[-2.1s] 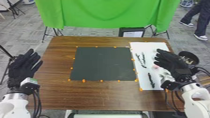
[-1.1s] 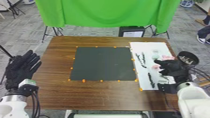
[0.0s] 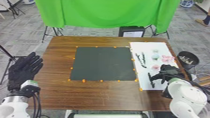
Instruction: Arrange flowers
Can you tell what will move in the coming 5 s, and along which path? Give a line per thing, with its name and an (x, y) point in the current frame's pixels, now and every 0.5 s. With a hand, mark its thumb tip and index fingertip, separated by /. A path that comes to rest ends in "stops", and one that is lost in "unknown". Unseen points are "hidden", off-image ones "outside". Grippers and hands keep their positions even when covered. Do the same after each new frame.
straight green sprig: (151, 80) (151, 80) (151, 80) (152, 79) (153, 75) (132, 69) (111, 69) (90, 71) (86, 72) (84, 73) (84, 73)
left black-gloved robot hand: (21, 57)/(34, 52) (24, 57)/(37, 53) (25, 58)/(39, 54) (26, 59)/(39, 55) (25, 60)/(39, 55) (16, 62)/(32, 57) (19, 62)/(34, 58) (26, 62)/(39, 58) (31, 61)/(44, 58) (33, 61)/(46, 58) (30, 61)/(43, 57)
right black-gloved robot hand: (151, 80)/(160, 75) (148, 84)/(157, 81) (149, 83)/(154, 81) (150, 81)/(153, 81) (149, 77)/(152, 78) (128, 71)/(132, 71) (107, 71)/(111, 71) (88, 73)/(91, 72) (85, 75)/(88, 73) (82, 75)/(86, 74) (80, 73)/(86, 71)

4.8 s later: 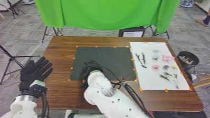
branched leafy sprig: (170, 80) (170, 80) hidden hidden (170, 80) (170, 80) (168, 74) hidden (166, 79) stops
left black-gloved robot hand: (31, 61)/(44, 57) (29, 61)/(41, 57) (19, 59)/(32, 54) (14, 58)/(30, 53) (9, 58)/(28, 52) (16, 59)/(32, 54) (17, 59)/(32, 54) (20, 60)/(34, 55) (20, 60)/(34, 55) (21, 60)/(36, 56) (23, 61)/(37, 57)
right black-gloved robot hand: (82, 75)/(86, 73) (78, 69)/(85, 68) (125, 39)/(135, 34) (156, 64)/(165, 58) (178, 84)/(182, 78) (172, 87)/(176, 82) (170, 76)/(175, 76) (151, 63)/(158, 64) (163, 74)/(173, 72) (164, 82)/(171, 79) (166, 81)/(171, 81)

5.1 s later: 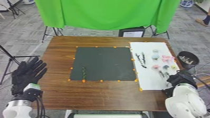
branched leafy sprig: (166, 78) (165, 79) (165, 79) (165, 77) (155, 66) (125, 58) (109, 66) (102, 71) (102, 71) stops
left black-gloved robot hand: (23, 62)/(37, 57) (24, 62)/(38, 58) (24, 62)/(39, 58) (27, 62)/(40, 58) (27, 62)/(41, 58) (29, 61)/(43, 57) (36, 59)/(48, 55) (35, 57)/(48, 54) (33, 57)/(46, 53) (31, 57)/(44, 54) (30, 58)/(43, 55)
right black-gloved robot hand: (167, 81)/(171, 81) (168, 74)/(174, 75) (162, 78)/(171, 78) (165, 79)/(169, 79) (155, 65)/(159, 66) (124, 57)/(129, 59) (107, 67)/(111, 68) (100, 74)/(104, 73) (100, 74)/(104, 74) (100, 73)/(103, 73) (98, 73)/(102, 72)

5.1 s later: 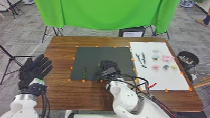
left black-gloved robot hand: (30, 58)/(43, 55) (28, 60)/(42, 56) (29, 60)/(43, 56) (30, 60)/(43, 57) (29, 61)/(42, 57) (29, 61)/(43, 58) (29, 61)/(43, 58) (29, 62)/(43, 58) (31, 59)/(45, 56) (33, 55)/(48, 51) (35, 54)/(49, 51)
right black-gloved robot hand: (97, 73)/(101, 71) (96, 65)/(101, 63) (91, 79)/(97, 72) (91, 82)/(96, 75) (91, 83)/(97, 76) (91, 83)/(97, 76) (93, 83)/(98, 75) (106, 68)/(113, 61) (126, 57)/(134, 52) (134, 64)/(141, 59) (136, 66)/(141, 62)

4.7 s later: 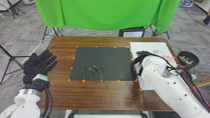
forked dark green sprig: (141, 60) (141, 60) (144, 60) (135, 62) (124, 64) (118, 67) (116, 72) stops
left black-gloved robot hand: (34, 53)/(48, 50) (35, 54)/(50, 51) (35, 56)/(49, 53) (36, 56)/(50, 52) (39, 55)/(52, 51) (39, 53)/(52, 50) (39, 52)/(52, 49) (36, 52)/(50, 49) (33, 53)/(47, 49) (31, 51)/(46, 47) (32, 49)/(47, 45)
right black-gloved robot hand: (132, 67)/(138, 62) (139, 65)/(142, 62) (142, 64)/(146, 62) (134, 65)/(138, 64) (123, 67)/(127, 66) (117, 71)/(121, 69) (114, 76)/(118, 74) (127, 69)/(132, 64) (144, 59)/(150, 50) (153, 60)/(158, 49) (156, 67)/(158, 58)

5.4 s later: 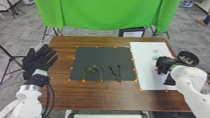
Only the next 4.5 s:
pink flower head: (156, 69) (152, 68) (131, 63) (94, 64) (80, 69) (79, 69) (72, 69) (66, 69) (65, 70) (65, 72)
left black-gloved robot hand: (32, 49)/(47, 45) (31, 49)/(46, 45) (29, 52)/(44, 48) (31, 54)/(45, 50) (38, 53)/(51, 49) (40, 55)/(52, 51) (37, 55)/(50, 51) (34, 55)/(47, 51) (34, 53)/(48, 50) (36, 51)/(49, 48)
right black-gloved robot hand: (158, 71)/(157, 66) (155, 70)/(154, 65) (133, 65)/(132, 60) (97, 65)/(95, 60) (82, 70)/(79, 65) (82, 70)/(79, 65) (77, 69)/(74, 65) (73, 68)/(69, 64) (71, 70)/(66, 66) (69, 72)/(64, 67)

